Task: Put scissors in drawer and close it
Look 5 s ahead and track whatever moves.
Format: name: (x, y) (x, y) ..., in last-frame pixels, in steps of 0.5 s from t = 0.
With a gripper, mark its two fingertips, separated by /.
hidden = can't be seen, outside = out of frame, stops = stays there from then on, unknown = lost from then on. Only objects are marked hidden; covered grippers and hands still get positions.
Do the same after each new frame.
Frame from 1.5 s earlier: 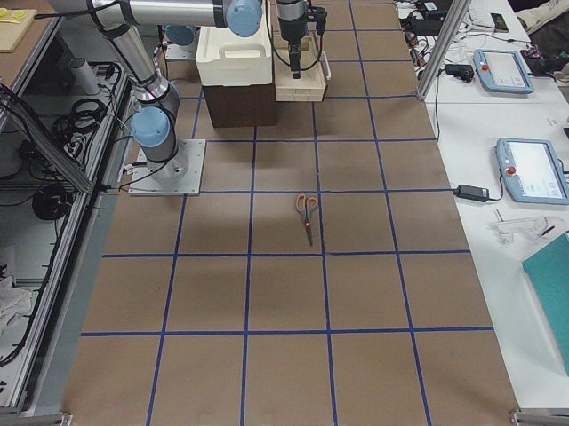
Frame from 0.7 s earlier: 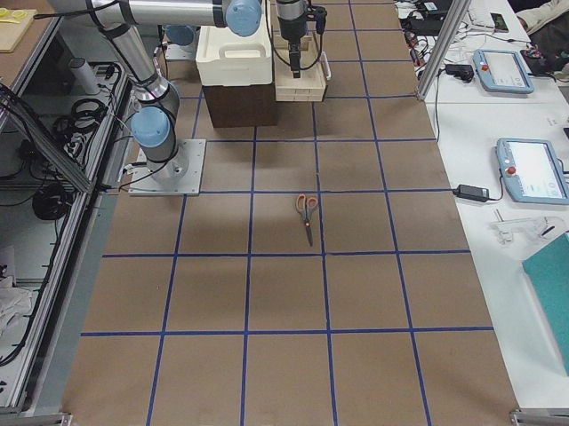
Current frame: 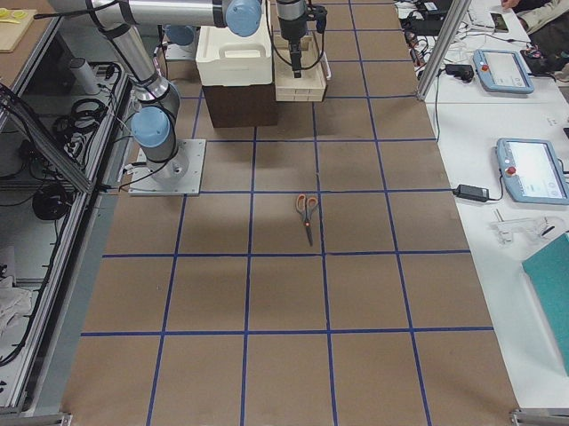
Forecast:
robot's right gripper: (297, 60)/(298, 77) (297, 61)/(299, 78) (298, 61)/(300, 79) (300, 69)/(305, 86) (301, 99)/(317, 114) (297, 134)/(322, 147) (302, 172)/(330, 180) (302, 200)/(329, 205) (297, 213)/(322, 215) (295, 215)/(319, 216) (294, 218)/(318, 219)

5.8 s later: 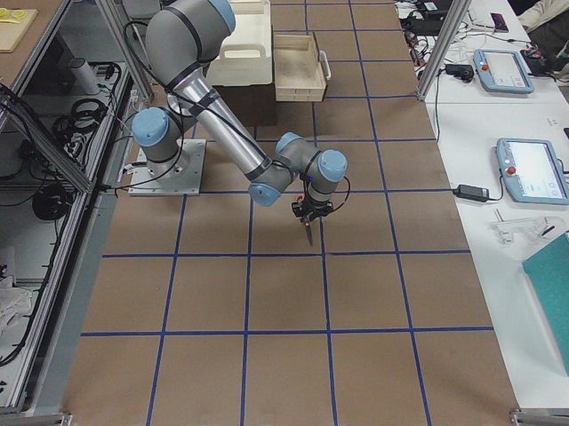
orange-handled scissors: (307, 215) (319, 207) (330, 196) (329, 153) (328, 111) (322, 86) (311, 75) (300, 63) (295, 59) (294, 62) (294, 64)
robot's right gripper: (301, 220)/(311, 220) (306, 218)/(314, 218) (325, 203)/(334, 202) (335, 163)/(345, 162) (328, 117)/(338, 116) (313, 82)/(322, 83) (300, 67)/(308, 67) (293, 63)/(301, 63) (291, 62)/(298, 63) (290, 62)/(297, 62) (290, 55)/(304, 57)

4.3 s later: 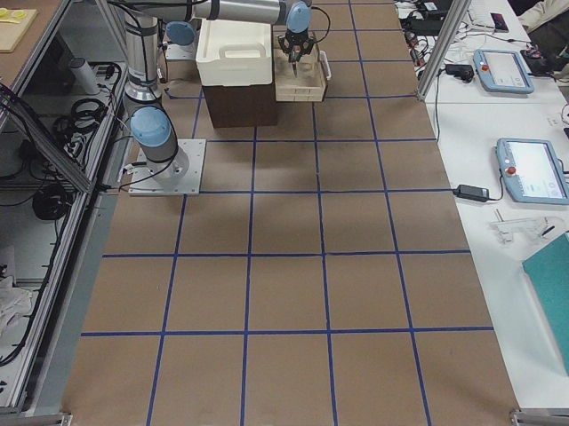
orange-handled scissors: (294, 60) (294, 63) (294, 66) (294, 66) (294, 66) (294, 66) (294, 66) (293, 66) (291, 66) (288, 66) (277, 65)
wooden drawer with white handle: (300, 68) (300, 68) (300, 68) (300, 68) (300, 68) (300, 68) (300, 68) (298, 68) (294, 68) (290, 68) (278, 68)
robot's left gripper: outside outside outside outside (340, 11)/(344, 22) (352, 34)/(358, 46) (349, 58)/(354, 71) (340, 69)/(343, 83) (329, 71)/(331, 85) (321, 67)/(323, 81) (309, 63)/(310, 77)
robot's right gripper: (290, 62)/(298, 62) (289, 60)/(299, 60) (293, 45)/(313, 50) (308, 40)/(322, 53) (318, 48)/(326, 66) (320, 57)/(326, 73) (313, 50)/(318, 66) (307, 48)/(312, 65) stops

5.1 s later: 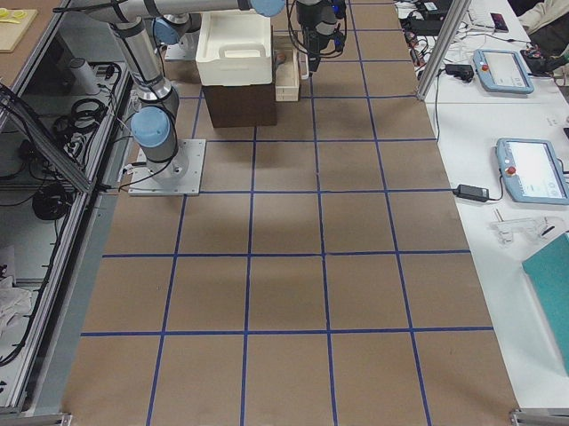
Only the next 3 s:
wooden drawer with white handle: (276, 68) (263, 68) (254, 68) stops
robot's left gripper: (306, 63)/(307, 76) (289, 61)/(288, 75) (286, 61)/(285, 75) (308, 51)/(308, 64) (322, 3)/(322, 16) outside outside

